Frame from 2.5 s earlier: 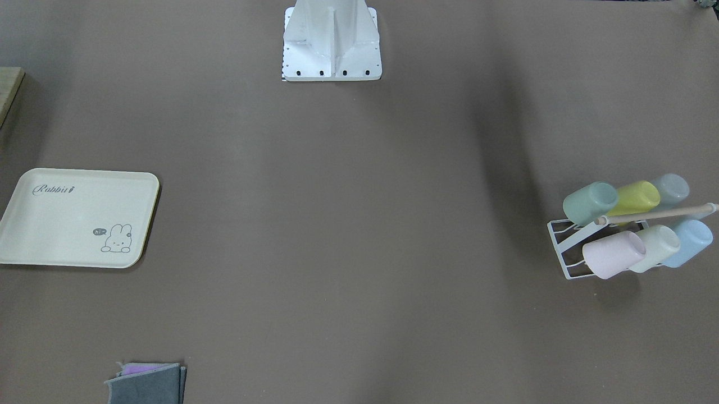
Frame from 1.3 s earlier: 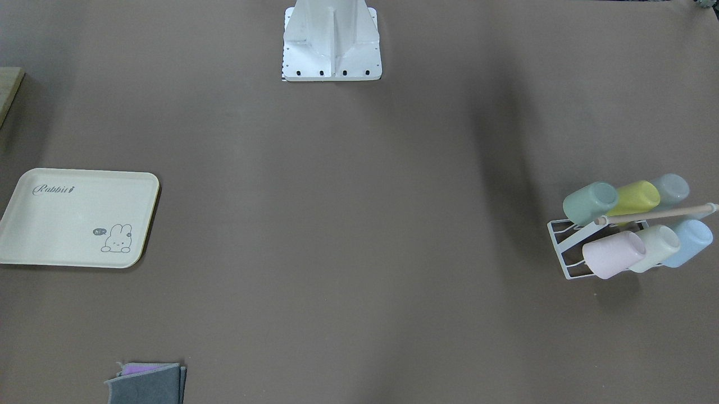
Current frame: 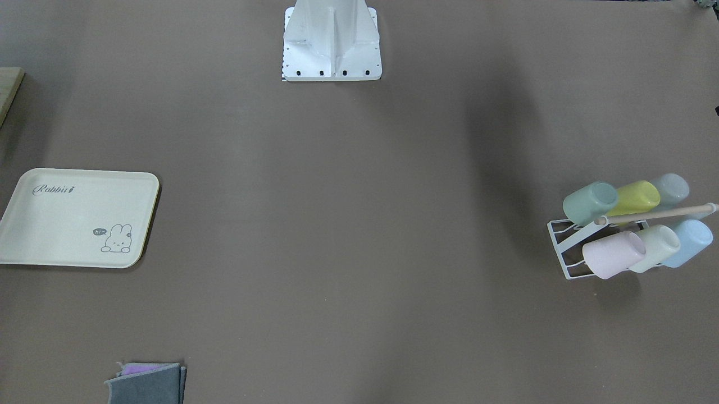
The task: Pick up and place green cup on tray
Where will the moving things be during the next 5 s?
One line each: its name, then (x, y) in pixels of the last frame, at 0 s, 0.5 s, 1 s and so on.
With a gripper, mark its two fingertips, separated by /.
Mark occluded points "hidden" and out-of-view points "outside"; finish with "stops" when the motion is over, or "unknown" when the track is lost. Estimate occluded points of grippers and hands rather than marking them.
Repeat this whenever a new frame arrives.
cream rabbit tray: (79, 218) (79, 218) (79, 218) (79, 218) (79, 218) (79, 218) (79, 218) (92, 220) (107, 222) (150, 223) (243, 209)
robot's left gripper: outside/(718, 114) outside/(708, 118) outside/(687, 122) (685, 135)/(639, 116) (657, 131)/(609, 114) (652, 129)/(603, 112) (637, 156)/(600, 133) (637, 178)/(620, 150) (604, 191)/(608, 159) (581, 200)/(594, 168) (580, 208)/(594, 176)
robot's right gripper: outside outside outside outside (4, 208)/outside (15, 211)/outside (15, 218)/outside (12, 221)/(3, 220) (16, 221)/(13, 220) (73, 226)/(71, 226) (179, 214)/(177, 214)

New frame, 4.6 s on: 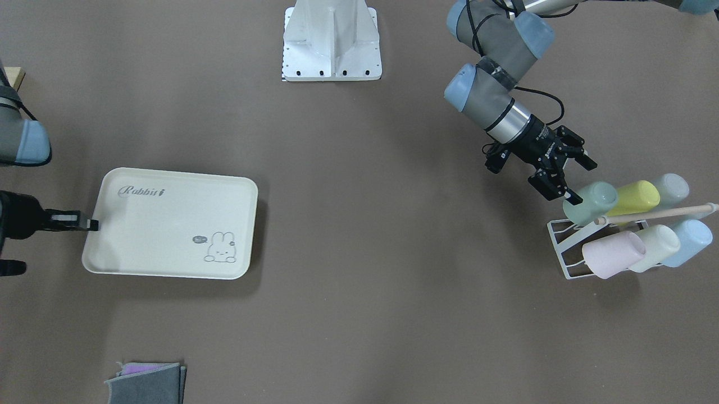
cream rabbit tray: (171, 223) (263, 205) (322, 190) (343, 185) (348, 187) stops
green cup: (590, 202) (590, 202) (590, 202) (590, 202) (590, 202) (591, 202) (592, 203) (597, 195) (607, 181) (616, 167) (591, 161)
robot's left gripper: (580, 202)/(594, 169) (579, 211)/(593, 179) (578, 219)/(592, 188) (578, 223)/(591, 192) (578, 226)/(592, 195) (579, 226)/(591, 198) (581, 224)/(591, 202) (583, 222)/(593, 201) (595, 210)/(605, 189) (605, 191)/(615, 169) (575, 178)/(586, 159)
robot's right gripper: (95, 225)/(93, 225) (199, 210)/(197, 210) (260, 198)/(258, 199) (281, 193)/(279, 194) (285, 193)/(283, 194) (281, 195)/(279, 196) (273, 204)/(254, 207) (192, 231)/(153, 233) (58, 221)/(15, 224) outside outside

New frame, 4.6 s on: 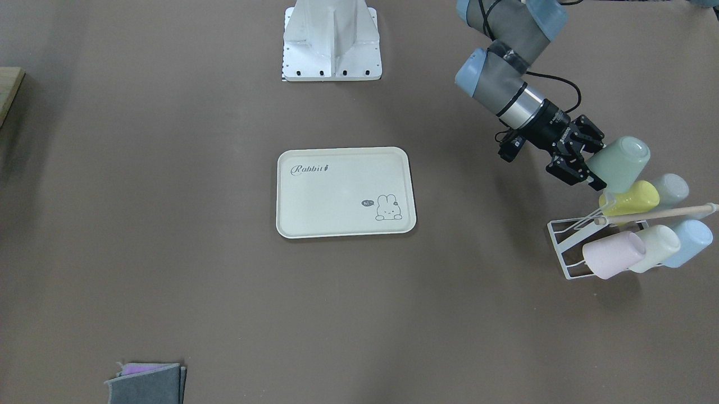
green cup: (618, 164) (583, 160) (549, 157) (497, 162) (440, 169) (389, 164) (349, 161) (328, 161) (332, 168) (336, 176) (340, 184)
robot's left gripper: (603, 187)/(614, 165) (565, 175)/(576, 157) (523, 174)/(530, 165) (479, 175)/(482, 174) (417, 174)/(414, 172) (368, 171)/(360, 161) (339, 169)/(328, 152) (327, 171)/(315, 150) (332, 178)/(320, 155) (339, 188)/(326, 166) (341, 196)/(328, 175)

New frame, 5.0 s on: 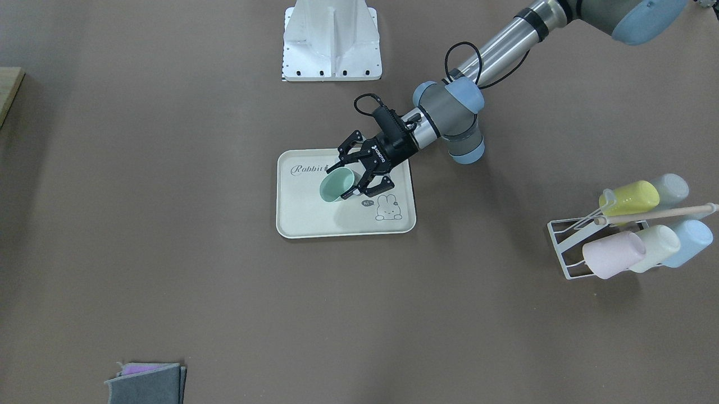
green cup: (340, 184) (341, 183) (341, 181) (344, 180) (349, 180) (354, 180) stops
robot's left gripper: (341, 196)/(328, 175) (335, 193)/(323, 171) (340, 191)/(329, 169) (342, 191)/(330, 169) (354, 196)/(336, 163) (351, 192)/(333, 158) (343, 201)/(321, 168) (368, 235)/(340, 208) (428, 260)/(394, 240) (476, 270)/(438, 252) (526, 266)/(480, 247)

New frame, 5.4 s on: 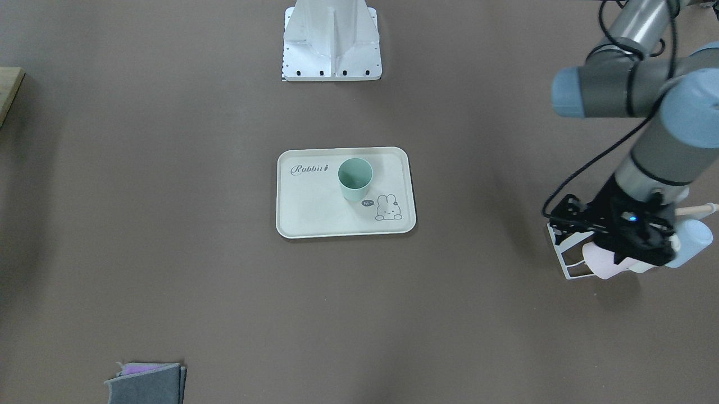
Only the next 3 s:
robot's left gripper: (610, 259)/(557, 241) outside/(672, 216) outside outside outside stops

